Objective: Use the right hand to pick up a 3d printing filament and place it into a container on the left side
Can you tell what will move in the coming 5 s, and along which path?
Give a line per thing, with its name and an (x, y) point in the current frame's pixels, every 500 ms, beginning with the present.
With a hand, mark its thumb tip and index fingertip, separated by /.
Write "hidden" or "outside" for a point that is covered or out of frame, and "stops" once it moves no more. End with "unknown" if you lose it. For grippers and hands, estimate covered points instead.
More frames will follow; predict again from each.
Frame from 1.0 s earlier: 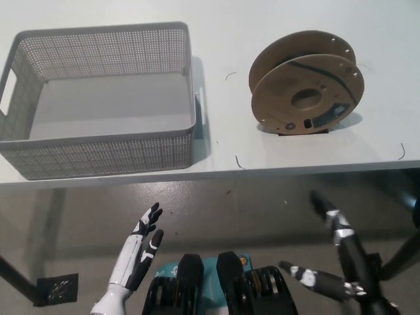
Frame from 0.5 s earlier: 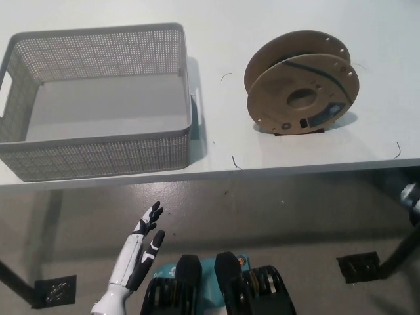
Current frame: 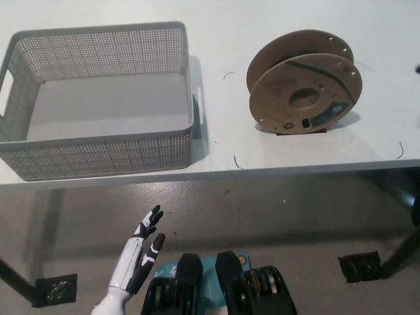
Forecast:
brown cardboard filament spool: (306, 82) (306, 82) (306, 82) (306, 82) (306, 82) (303, 81) (294, 80) (299, 73) (296, 85) (285, 74) (278, 18)
right robot hand: (416, 69)/(419, 13) (363, 46)/(413, 0) (326, 24)/(352, 0) (305, 34)/(310, 0) (303, 66)/(291, 14) (299, 83)/(284, 32) (282, 76)/(281, 28) (288, 54)/(295, 27) (306, 59)/(311, 65) (310, 52)/(304, 81) (314, 0)/(295, 31)

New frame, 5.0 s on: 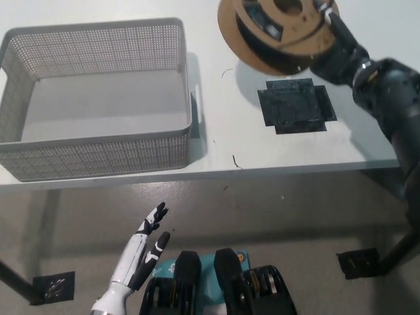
brown cardboard filament spool: (278, 18) (216, 0) (132, 28) (131, 86) (129, 99) stops
left robot hand: (167, 233)/(167, 209) (171, 233)/(169, 210) (175, 236)/(174, 213) (179, 236)/(179, 212) (182, 237)/(182, 212) (182, 237)/(182, 213) (183, 239)/(182, 217) (183, 242)/(182, 220) (183, 242)/(182, 220) (180, 243)/(179, 221) (177, 244)/(175, 222)
right robot hand: (314, 0)/(295, 31) (246, 0)/(230, 0) (152, 0)/(151, 26) (109, 4)/(121, 4) outside outside (267, 37)/(273, 10) (276, 150)/(276, 70) (274, 247)/(278, 157) (275, 277)/(295, 202) (270, 280)/(293, 215)

